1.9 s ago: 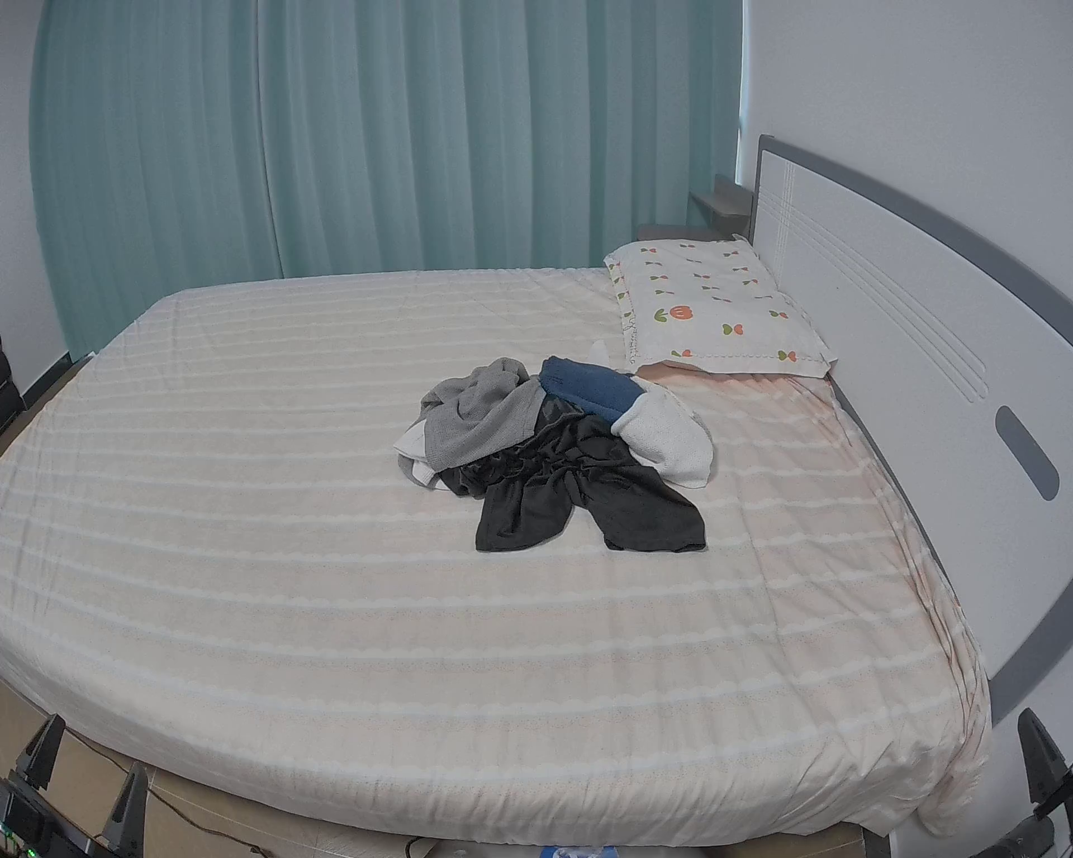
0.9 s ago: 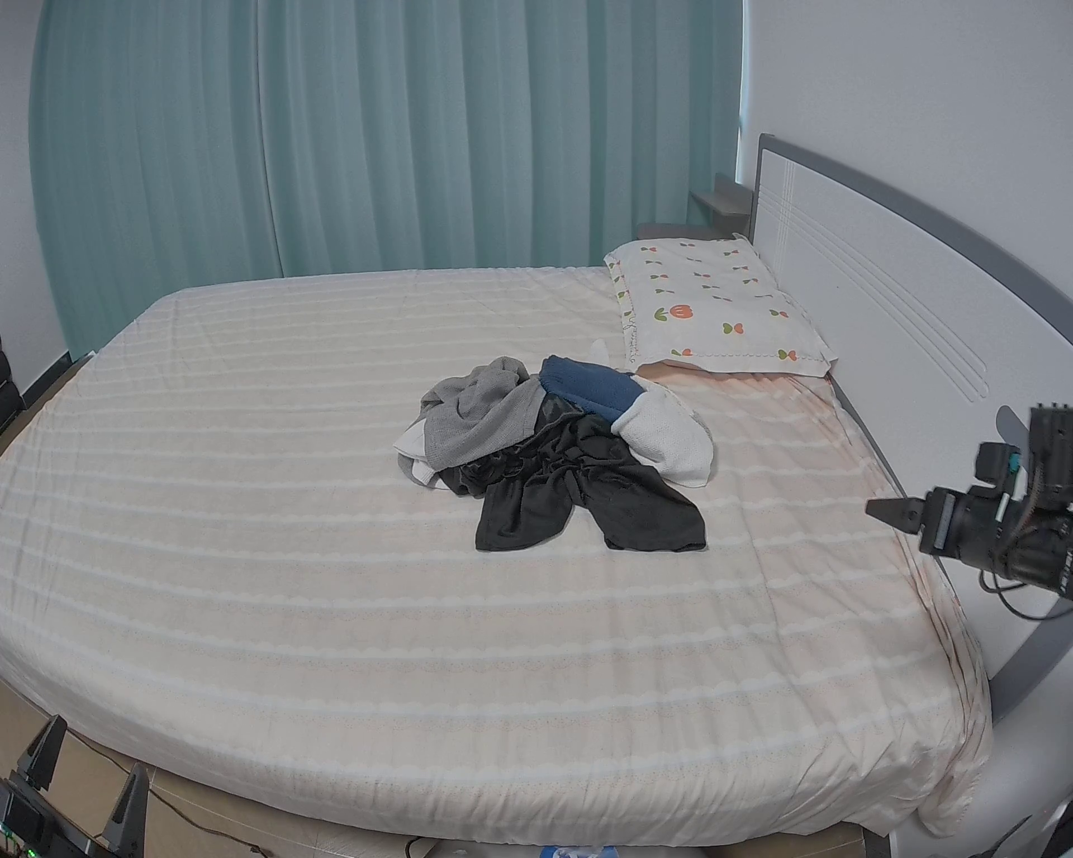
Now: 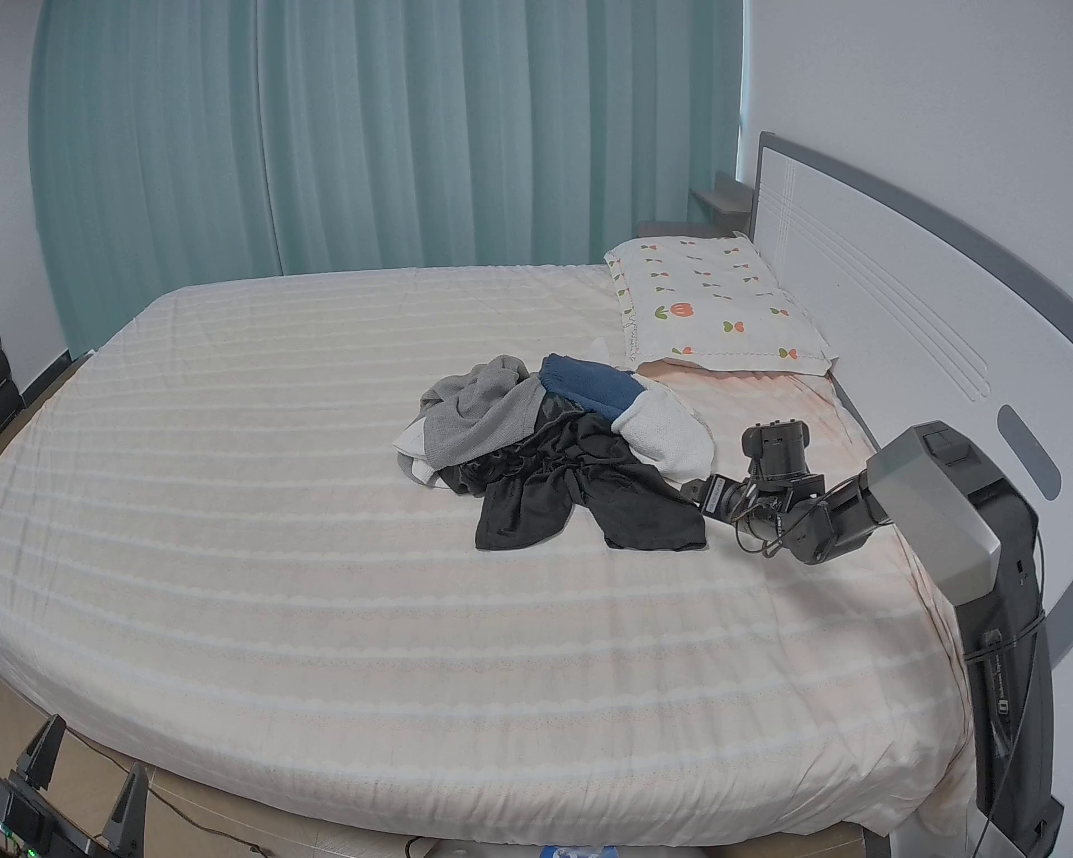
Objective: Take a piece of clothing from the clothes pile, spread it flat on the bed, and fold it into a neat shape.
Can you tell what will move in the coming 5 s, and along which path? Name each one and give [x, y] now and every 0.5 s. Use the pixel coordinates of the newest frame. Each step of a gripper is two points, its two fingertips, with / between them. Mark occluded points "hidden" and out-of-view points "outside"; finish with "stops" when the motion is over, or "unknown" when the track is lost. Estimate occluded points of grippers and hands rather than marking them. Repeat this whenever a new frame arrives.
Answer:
black T-shirt: [580, 488] [580, 488] [581, 489] [592, 501] [614, 525] [636, 550] [639, 553] [636, 552] [658, 541] [697, 522] [715, 535]
robot's left gripper: [61, 718]/[138, 765] [61, 718]/[138, 765] [61, 718]/[138, 765] [61, 718]/[137, 764] [59, 715]/[134, 762] [50, 631]/[122, 700] [220, 576]/[301, 628] [449, 582]/[549, 616] [541, 560]/[634, 562] [525, 535]/[604, 522] [511, 567]/[582, 554]
robot's right gripper: [689, 482]/[745, 504] [665, 495]/[719, 518] [674, 516]/[678, 517] [687, 542]/[691, 543] [722, 556]/[726, 558] [782, 565]/[784, 567] [772, 595]/[774, 596] [727, 550]/[729, 552] [717, 477]/[719, 480] [764, 377]/[764, 381] [803, 361]/[803, 365]

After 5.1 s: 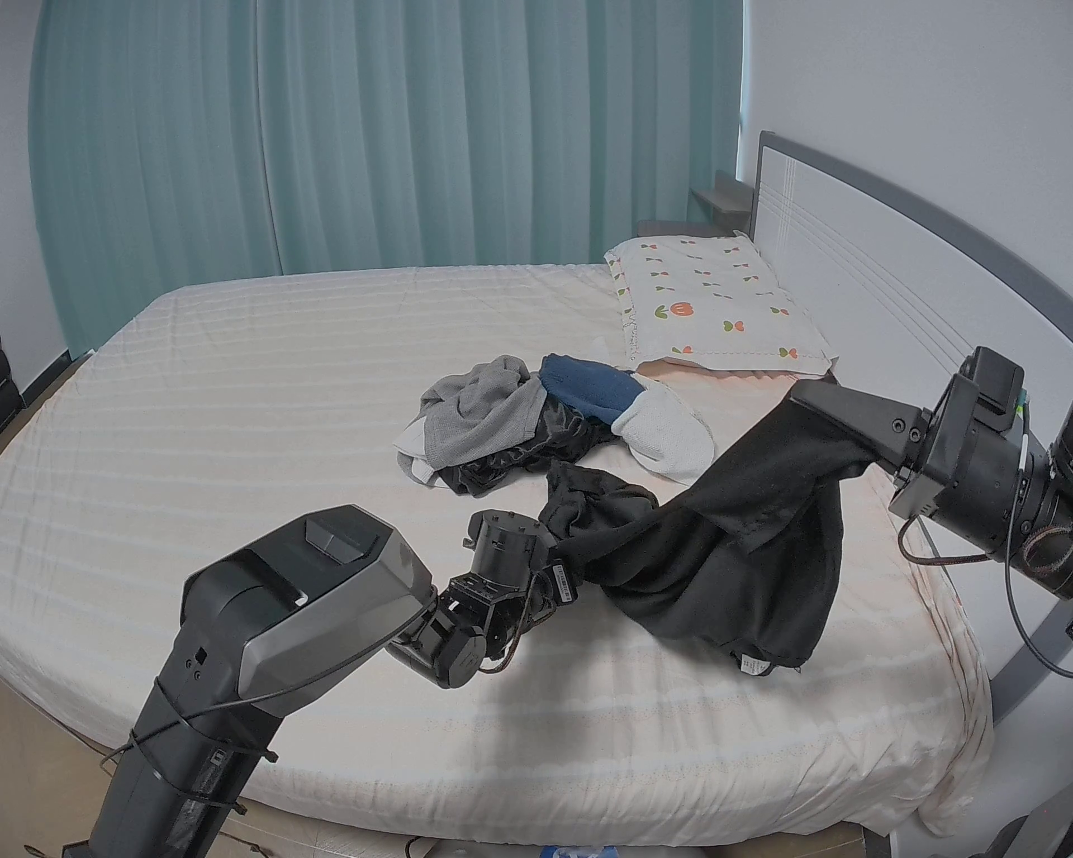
black T-shirt: [718, 540] [684, 576] [642, 609] [613, 617] [604, 612] [587, 605] [583, 603] [610, 604] [619, 595] [612, 612] [616, 618]
robot's left gripper: [513, 572]/[575, 558] [499, 557]/[504, 555] [439, 602]/[443, 598] [423, 595]/[427, 591] [414, 597]/[418, 593] [384, 616]/[387, 611] [377, 617]/[380, 612] [371, 608]/[374, 603] [364, 599]/[367, 594] [349, 594]/[351, 589] [351, 599]/[354, 594]
robot's right gripper: [806, 374]/[806, 379] [813, 437]/[814, 441] [821, 507]/[822, 511] [811, 541]/[813, 544] [815, 546]/[817, 550] [807, 539]/[809, 543] [806, 535]/[808, 539] [797, 503]/[799, 507] [776, 444]/[778, 448] [764, 489]/[767, 493] [774, 473]/[776, 477]

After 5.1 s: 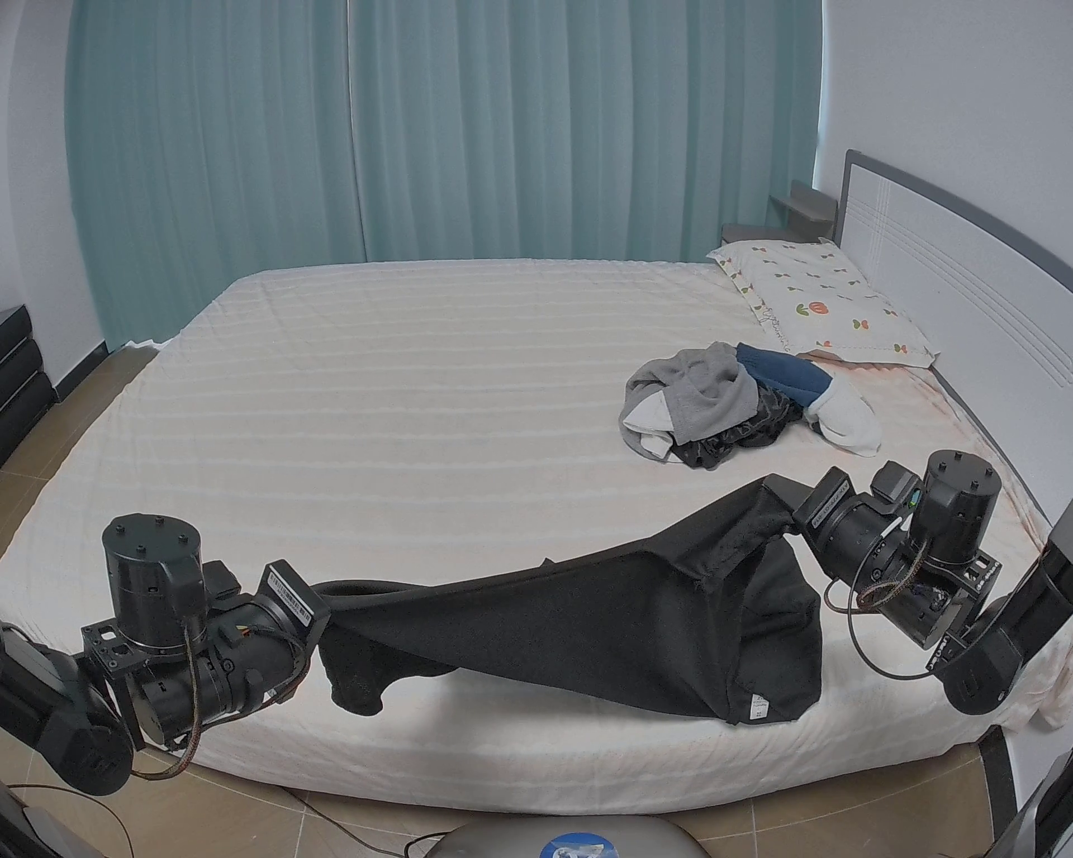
black T-shirt: [617, 618] [624, 623] [627, 629] [627, 627] [614, 593] [594, 505] [596, 438] [629, 467] [607, 502] [588, 598] [582, 640]
robot's left gripper: [352, 600]/[355, 594] [358, 606]/[361, 601] [361, 610]/[363, 605] [366, 612]/[369, 607] [349, 590]/[352, 585] [280, 449]/[283, 442] [286, 367]/[289, 359] [344, 403]/[348, 397] [393, 432]/[396, 427] [427, 480]/[430, 475] [409, 559]/[450, 500]
robot's right gripper: [775, 472]/[777, 475] [776, 468]/[778, 472] [772, 475]/[774, 479] [776, 483]/[779, 486] [831, 429]/[833, 433] [969, 224]/[969, 232] [972, 74]/[974, 81] [899, 71]/[901, 77] [839, 152]/[842, 157] [785, 310]/[789, 315] [741, 409]/[785, 451]

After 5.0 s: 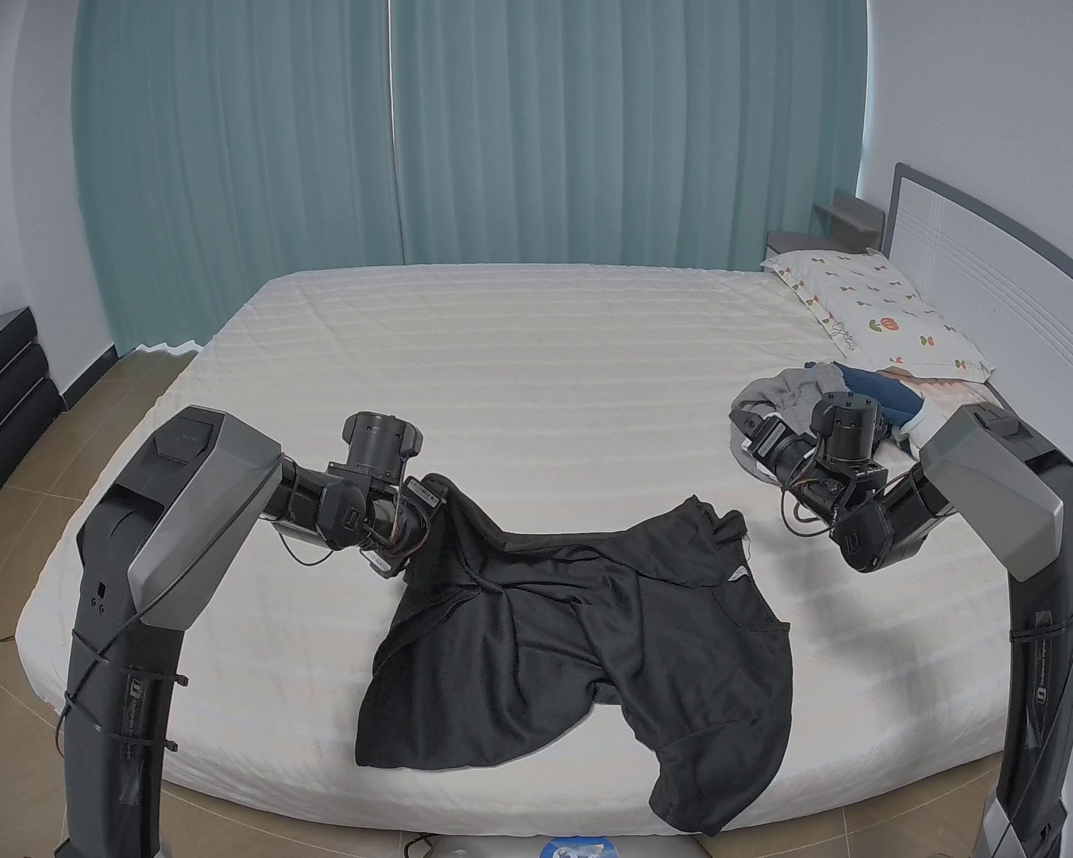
black T-shirt: [582, 640] [582, 640] [582, 640] [582, 640] [582, 640] [581, 632] [580, 617] [578, 598] stops
robot's left gripper: [409, 559]/[450, 500] [383, 564]/[429, 509] [368, 552]/[418, 494] [361, 573]/[412, 518] [350, 611]/[399, 556] [346, 675]/[393, 615] [353, 701]/[398, 643] [354, 686]/[408, 636] [366, 691]/[426, 649] [386, 676]/[400, 667] [361, 673]/[364, 670]
robot's right gripper: [741, 409]/[785, 451] [758, 461]/[803, 502] [765, 515]/[803, 560] [773, 564]/[808, 609] [782, 582]/[819, 625] [773, 610]/[815, 648] [761, 675]/[806, 705] [756, 675]/[801, 705] stops

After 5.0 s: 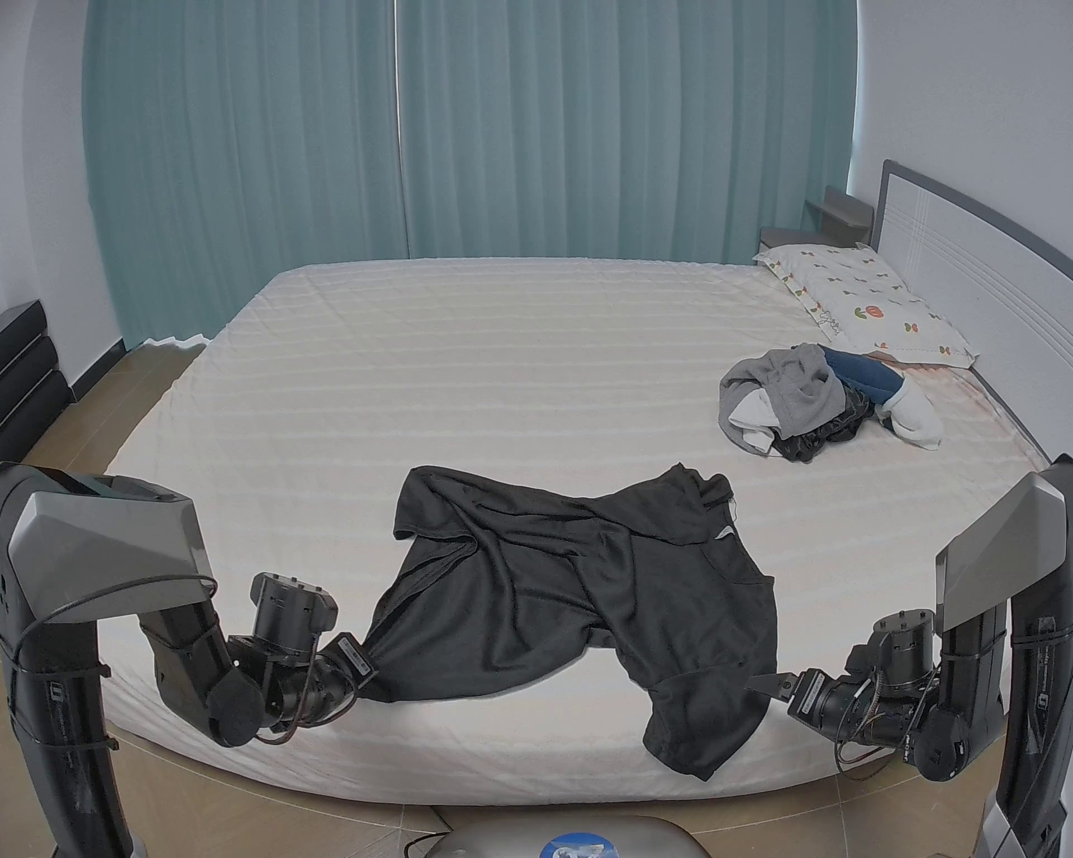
black T-shirt: [575, 598] [569, 596] [567, 595] [568, 596] [576, 605] [579, 615] [575, 620] [572, 620] [569, 619] [567, 618] [560, 634]
robot's left gripper: [361, 673]/[364, 670] [336, 672]/[338, 670] [328, 665]/[330, 662] [323, 665]/[325, 663] [314, 691]/[316, 688] [309, 715]/[312, 713] [310, 715]/[333, 700] [295, 707]/[350, 665] [306, 673]/[349, 616] [322, 671]/[365, 612] [317, 662]/[358, 601]
robot's right gripper: [752, 675]/[797, 705] [744, 627]/[787, 658] [738, 636]/[783, 664] [761, 655]/[767, 658] [820, 648]/[822, 649] [835, 653]/[837, 654] [818, 664]/[829, 667] [816, 609]/[847, 645] [819, 580]/[840, 628] [818, 581]/[838, 629] [810, 587]/[832, 635]

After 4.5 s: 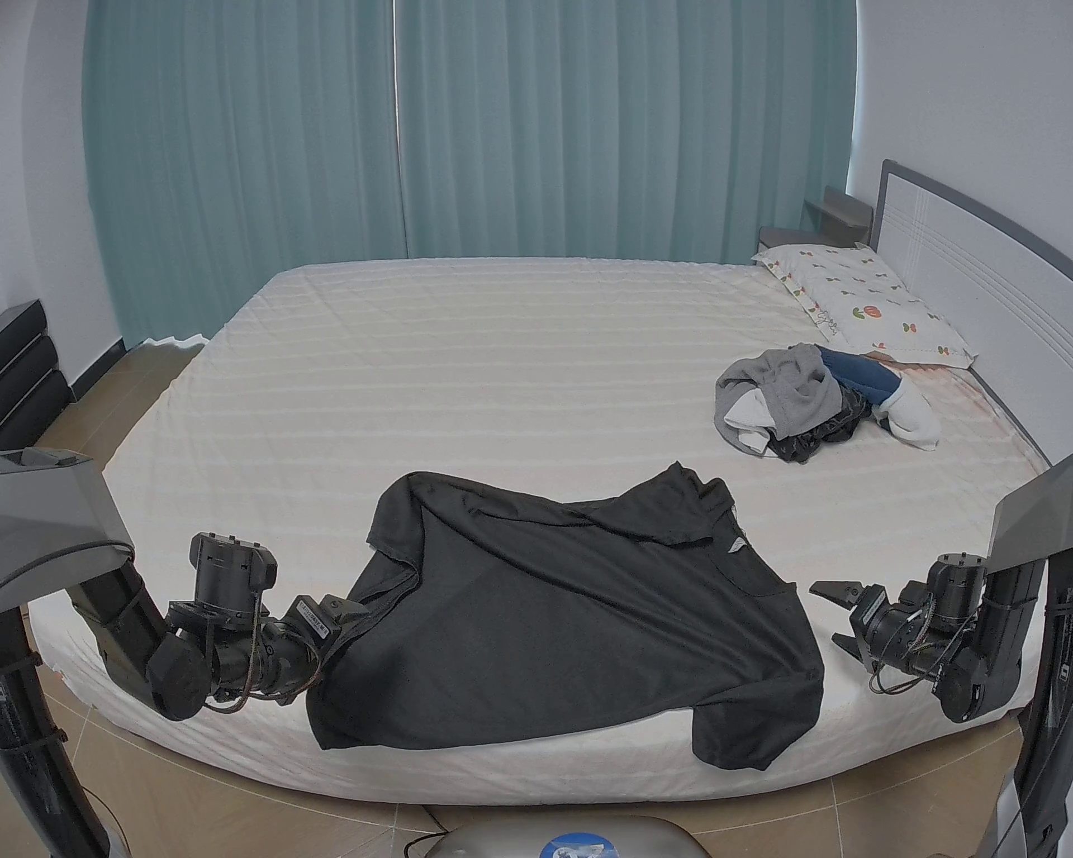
black T-shirt: [567, 618] [560, 634] [553, 650] [550, 657] [550, 657] [550, 657] [549, 656] [542, 652] stops
robot's left gripper: [322, 671]/[365, 612] [317, 662]/[358, 601] [316, 636]/[356, 575] [329, 564]/[367, 507] [330, 559]/[368, 509] [336, 578]/[376, 529] [351, 543]/[353, 540] [319, 500]/[321, 497] [306, 498]/[308, 495] [290, 521]/[318, 466] [311, 546]/[332, 484]
robot's right gripper: [818, 581]/[838, 629] [810, 587]/[832, 635] [807, 591]/[829, 638] [802, 598]/[825, 645] [798, 601]/[821, 648] [797, 602]/[820, 648] [797, 602]/[820, 648] [797, 601]/[820, 647] [797, 601]/[820, 647] [799, 592]/[823, 638] [757, 568]/[794, 610]

